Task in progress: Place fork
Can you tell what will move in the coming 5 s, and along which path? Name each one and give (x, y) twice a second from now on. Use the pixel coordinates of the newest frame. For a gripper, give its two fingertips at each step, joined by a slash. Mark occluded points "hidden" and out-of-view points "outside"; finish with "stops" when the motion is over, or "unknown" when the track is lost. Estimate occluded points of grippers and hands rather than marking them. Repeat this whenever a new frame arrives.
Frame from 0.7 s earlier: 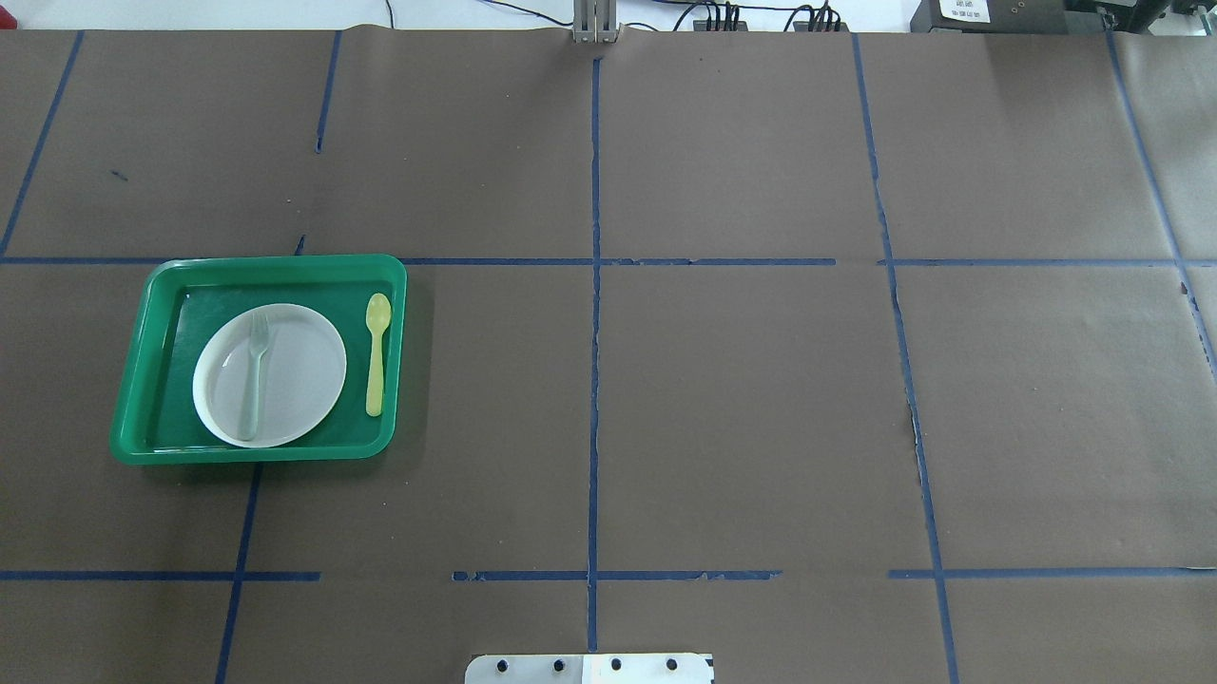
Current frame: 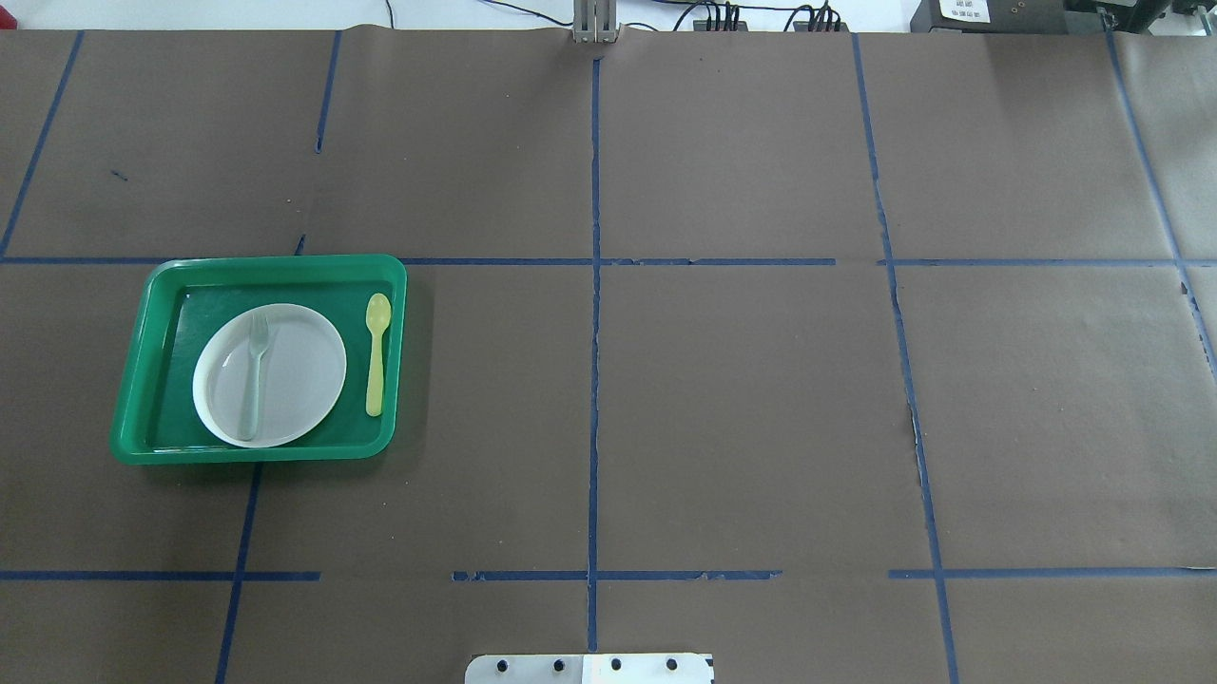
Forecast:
pale green plastic fork: (255, 374) (255, 374) (255, 374) (255, 374) (255, 374) (255, 374) (255, 374) (255, 374) (250, 370) (211, 354) (172, 339)
black robot gripper: outside outside (110, 306)/(84, 304) (226, 332)/(198, 331) (279, 353)/(250, 352) (282, 367)/(250, 365) (278, 374)/(248, 372) (270, 376)/(249, 374) (258, 372)/(245, 370) (219, 356)/(205, 354) (179, 341)/(166, 339)

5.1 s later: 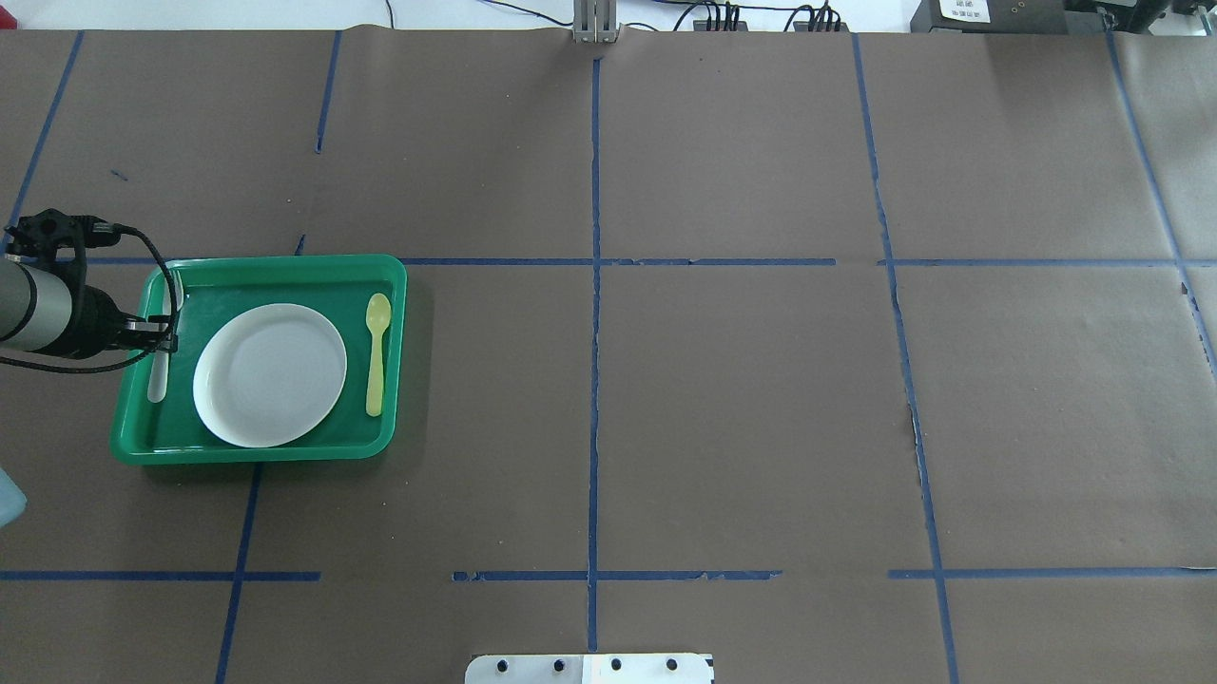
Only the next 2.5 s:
black robot gripper: (173, 338)/(160, 336) (115, 329)/(96, 327) (57, 320)/(32, 318) outside outside outside

